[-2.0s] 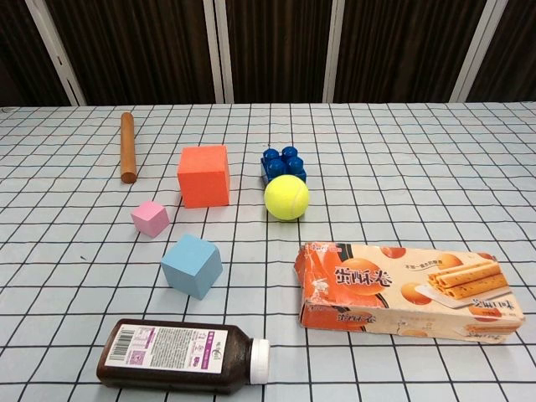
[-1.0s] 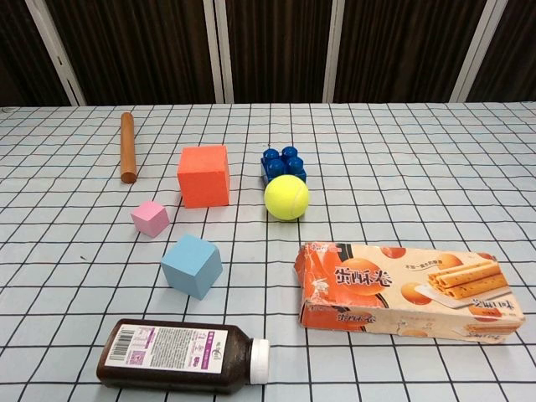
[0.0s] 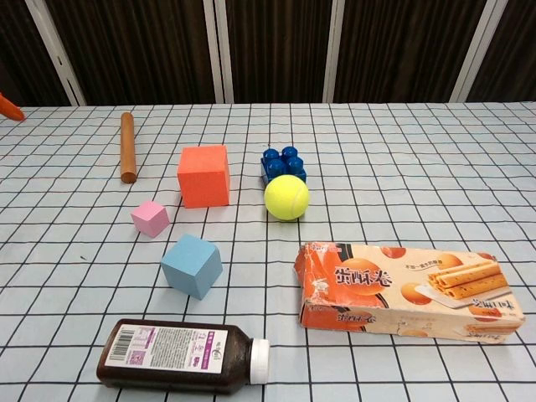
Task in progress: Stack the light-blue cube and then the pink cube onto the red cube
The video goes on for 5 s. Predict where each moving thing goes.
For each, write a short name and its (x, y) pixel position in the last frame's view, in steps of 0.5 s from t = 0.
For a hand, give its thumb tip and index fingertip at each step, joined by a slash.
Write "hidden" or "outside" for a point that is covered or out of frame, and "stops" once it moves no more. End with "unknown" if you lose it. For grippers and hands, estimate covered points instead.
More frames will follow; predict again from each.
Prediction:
light-blue cube: (192, 265) (192, 265) (192, 265) (192, 265) (192, 265) (192, 265) (192, 265) (192, 264) (190, 255) (182, 208) (174, 146)
robot hand with orange fingertips: (0, 172)/(23, 118) (90, 228)/(129, 171) (132, 251)/(171, 198) (166, 265)/(200, 215) (169, 278)/(209, 230) (172, 279)/(208, 233) (174, 282)/(207, 242) (178, 275)/(207, 240) (178, 265)/(203, 232) (171, 216)/(192, 185) (167, 152)/(180, 124)

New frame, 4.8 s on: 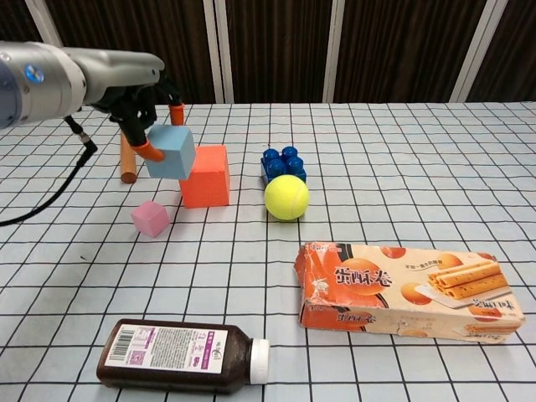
light-blue cube: (171, 152) (179, 139) (187, 130) (196, 138) (194, 141) stops
robot hand with orange fingertips: (162, 157)/(178, 129) (175, 143)/(184, 117) (188, 134)/(191, 109) (197, 142)/(200, 117) (195, 145)/(199, 120) (198, 146)/(201, 121) (198, 147)/(201, 123) (197, 149)/(200, 125) (198, 150)/(204, 125) (194, 149)/(201, 122) (188, 137)/(199, 102)

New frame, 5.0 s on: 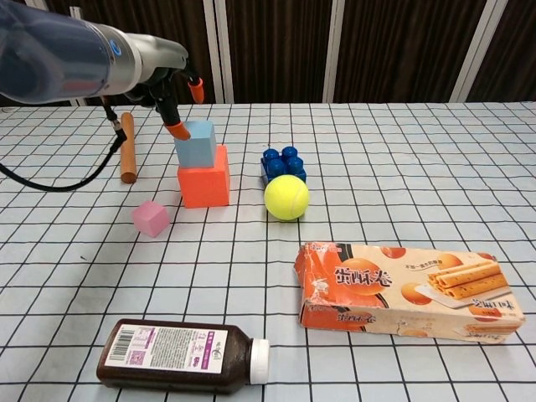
robot hand with orange fingertips: (188, 137)/(199, 102) (126, 121)/(151, 89) (115, 193)/(138, 166) (114, 209)/(139, 183) (115, 222)/(141, 197) (123, 220)/(150, 198) (130, 217)/(156, 197) (133, 220)/(157, 201) (133, 223)/(157, 204) (135, 224)/(159, 206) (137, 225)/(159, 207)

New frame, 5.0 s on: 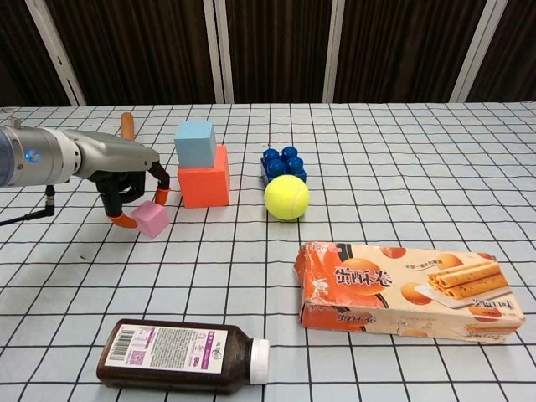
pink cube: (150, 219) (149, 217) (148, 214) (147, 189) (159, 109) (174, 105) (172, 105) (170, 107) (184, 112) (192, 114) (196, 116)
robot hand with orange fingertips: (137, 225)/(159, 207) (138, 220)/(158, 205) (139, 214)/(157, 202) (135, 190)/(157, 176) (152, 110)/(164, 95) (169, 106)/(178, 90) (168, 106)/(174, 90) (166, 108)/(170, 93) (181, 114)/(184, 98) (189, 117)/(192, 101) (194, 118)/(197, 102)

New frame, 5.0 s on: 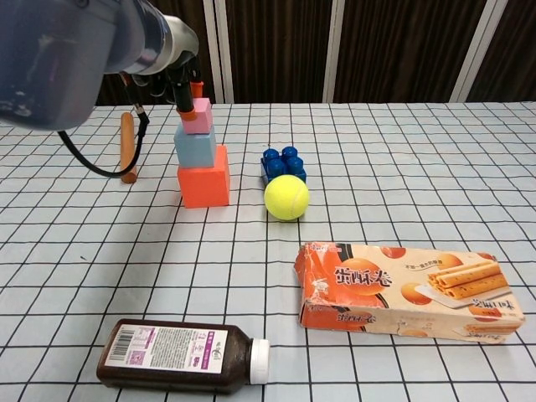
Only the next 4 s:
robot hand with orange fingertips: (194, 118)/(197, 102) (192, 120)/(195, 104) (187, 118)/(190, 102) (185, 121)/(189, 104) (183, 123)/(188, 106) (185, 121)/(191, 101) (178, 112)/(187, 92) (117, 87)/(146, 55) outside

